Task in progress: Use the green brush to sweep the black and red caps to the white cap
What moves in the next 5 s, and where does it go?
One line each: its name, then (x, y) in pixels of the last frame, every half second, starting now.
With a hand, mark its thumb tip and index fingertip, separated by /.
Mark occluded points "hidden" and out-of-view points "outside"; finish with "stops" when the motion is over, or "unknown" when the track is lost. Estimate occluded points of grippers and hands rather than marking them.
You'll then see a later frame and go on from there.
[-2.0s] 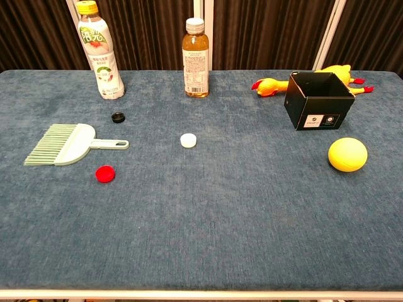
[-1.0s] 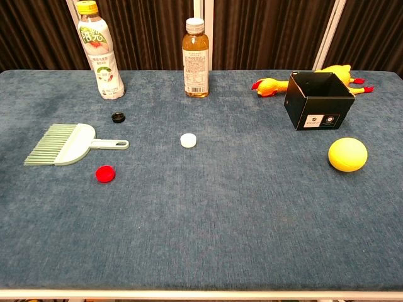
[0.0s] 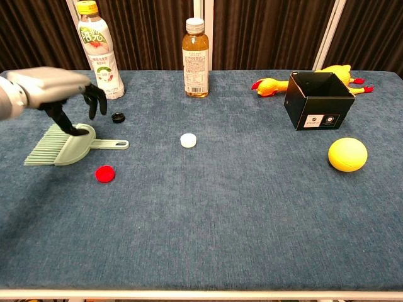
green brush: (71, 145) (71, 145) (71, 145) (71, 146) (70, 144) (72, 120) (89, 104) (120, 114) (157, 130) (164, 115) (175, 131)
black bottle cap: (118, 118) (118, 118) (118, 118) (118, 118) (118, 118) (118, 118) (118, 118) hidden hidden (165, 133) hidden
robot hand: (87, 132)/(92, 118) (99, 148)/(101, 133) (99, 152)/(101, 136) (99, 154)/(103, 138) (101, 147)/(102, 132) (102, 114)/(101, 101) (114, 91)/(111, 81) (146, 103)/(143, 94) (184, 119)/(184, 109) (190, 101)/(190, 92) (201, 117)/(200, 108)

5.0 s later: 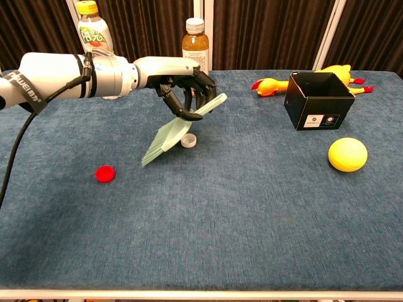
green brush: (175, 131) (160, 115) (111, 126) (87, 143) (116, 151) (149, 140) (173, 127) (171, 113) (117, 123) (82, 154) (94, 159)
red bottle cap: (105, 174) (105, 174) (105, 174) (105, 174) hidden hidden hidden (182, 145) stops
robot hand: (201, 117)/(200, 108) (182, 95)/(181, 86) (133, 105)/(128, 95) (110, 122)/(103, 110) (140, 129)/(130, 117) (174, 117)/(163, 107) (199, 104)/(188, 96) (195, 90)/(184, 81) (143, 107)/(137, 93) (111, 147)/(118, 127) (118, 154)/(137, 128)

